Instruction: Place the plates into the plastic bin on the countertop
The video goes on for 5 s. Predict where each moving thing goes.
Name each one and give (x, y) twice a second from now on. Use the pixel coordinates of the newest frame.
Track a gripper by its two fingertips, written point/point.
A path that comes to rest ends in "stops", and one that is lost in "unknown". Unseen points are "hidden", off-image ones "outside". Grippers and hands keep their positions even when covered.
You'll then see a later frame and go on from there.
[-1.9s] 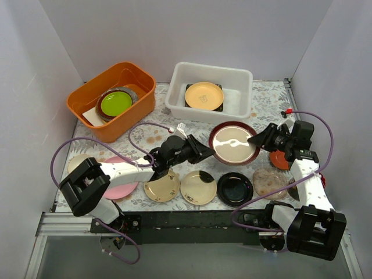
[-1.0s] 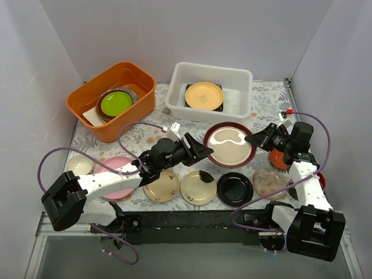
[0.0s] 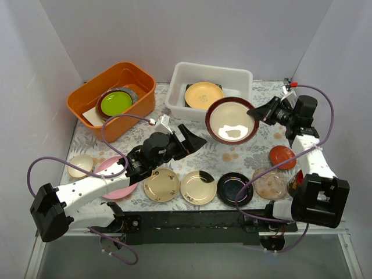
red-rimmed cream plate: (232, 120) (224, 96) (218, 84) (215, 86) (207, 93) (207, 98) (205, 99) stops
robot's left gripper: (191, 147)/(206, 140) (178, 148)/(196, 141) (165, 152)/(186, 147) (171, 157)/(191, 153) (172, 161)/(192, 156) (172, 161)/(192, 156) (173, 162)/(193, 157) stops
robot's right gripper: (249, 111)/(249, 111) (240, 85)/(240, 85) (233, 75)/(233, 75) (229, 78)/(229, 78) (222, 86)/(222, 87) (222, 94)/(222, 94) (219, 95)/(219, 95) (215, 93)/(218, 95) (214, 96)/(219, 100) (222, 77)/(230, 81) (229, 77)/(238, 80)

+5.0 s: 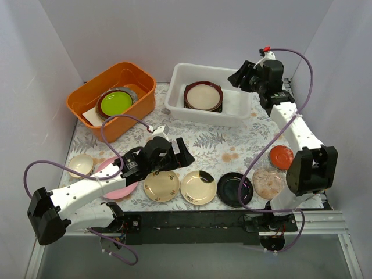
robot's left gripper: (175, 163)/(194, 158) (173, 165)/(192, 160) (162, 170)/(181, 163) (133, 153)/(150, 139) (117, 139)/(132, 123) (111, 138)/(125, 121) (113, 136)/(127, 120) (114, 136)/(128, 120) stops
robot's right gripper: (229, 78)/(238, 80) (230, 105)/(238, 107) (209, 133)/(217, 133) (171, 153)/(178, 151) (141, 160)/(147, 157) (139, 166)/(145, 163) (134, 171)/(140, 169) (132, 169)/(137, 167) (131, 172)/(136, 170) (133, 172)/(134, 172) (139, 170)/(139, 170)

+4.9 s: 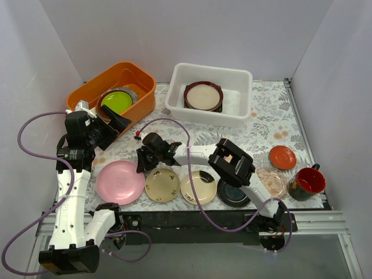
pink plate: (120, 183) (124, 179) (120, 166) (143, 144) (171, 123) (193, 107) (203, 92) (208, 84) (206, 89) stops
robot's left gripper: (116, 135)/(130, 120) (116, 136)/(130, 121) (117, 139)/(131, 124) (120, 141)/(134, 127) (125, 143)/(138, 129) (134, 148)/(144, 136) (158, 153)/(174, 146) (166, 157)/(185, 153) (170, 159)/(190, 156) stops
robot's right gripper: (138, 170)/(138, 170) (142, 167)/(142, 167) (141, 155)/(141, 155) (162, 135)/(162, 135) (198, 118)/(198, 118) (217, 101)/(217, 101) (227, 90)/(227, 90) (228, 86)/(228, 86) (226, 90)/(226, 90) stops

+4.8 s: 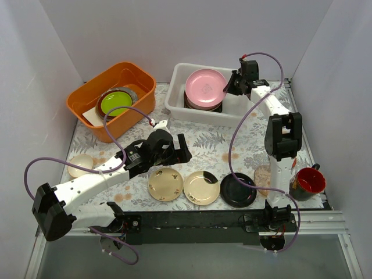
robot's left gripper: (171, 158)/(191, 155) (168, 160)/(188, 157) (167, 160)/(188, 157) (164, 162)/(184, 158) (162, 161)/(183, 158) (168, 164)/(188, 161) (176, 163)/(195, 162) (182, 167)/(201, 167) (200, 166)/(219, 168) (214, 169)/(232, 176) (224, 171)/(238, 178)
robot's right gripper: (225, 90)/(225, 90) (223, 95)/(223, 95) (222, 93)/(223, 94) (220, 92)/(230, 96) (228, 74)/(242, 78) (232, 103)/(247, 106) (234, 137)/(248, 139) (232, 158)/(245, 160) (231, 167)/(244, 170) (237, 161)/(250, 164) (241, 153)/(256, 158)

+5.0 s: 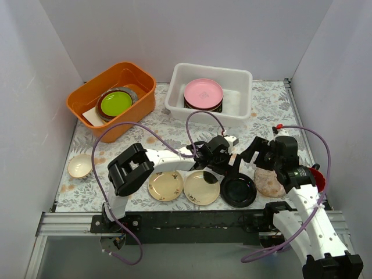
black plate: (238, 190) (238, 188) (237, 187) (237, 187) (237, 188) (237, 190) (237, 191) (238, 193) (240, 193) (235, 185) (226, 171)
robot's left gripper: (223, 170)/(238, 177) (232, 176)/(241, 181) (228, 176)/(239, 182) (227, 170)/(240, 178) (225, 171)/(237, 178) (224, 173)/(235, 180) (228, 178)/(234, 182) (229, 179)/(233, 181) (230, 179)/(231, 180) (227, 174)/(228, 174) (215, 160)/(216, 160)
robot's right gripper: (241, 154)/(255, 159) (242, 147)/(257, 152) (247, 140)/(263, 146) (251, 135)/(267, 140) (250, 135)/(266, 140) (250, 135)/(266, 140) (250, 134)/(266, 140) (250, 134)/(266, 140) (250, 135)/(266, 141) (249, 137)/(264, 142) (247, 140)/(262, 145)

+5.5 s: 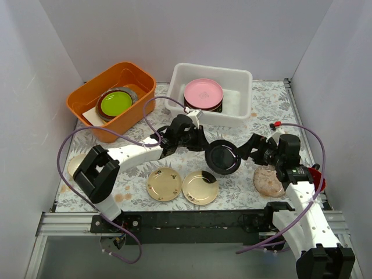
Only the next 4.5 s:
black plate: (223, 157) (222, 153) (222, 149) (222, 151) (223, 146) (224, 125) (223, 99) (215, 79) (206, 82) (205, 88)
robot's left gripper: (209, 146)/(210, 147) (207, 137)/(208, 137) (208, 139)/(209, 139) (205, 142)/(208, 142) (192, 138)/(207, 138) (175, 137)/(194, 138) (168, 152)/(187, 153) (165, 159)/(184, 159) (166, 160)/(185, 160) (170, 161)/(188, 162)
robot's right gripper: (235, 150)/(249, 153) (229, 155)/(238, 158) (232, 151)/(234, 152) (234, 152)/(234, 152) (234, 147)/(234, 147) (235, 132)/(235, 132) (235, 95)/(235, 95) (227, 82)/(227, 82) (217, 82)/(217, 82) (215, 90)/(215, 90)

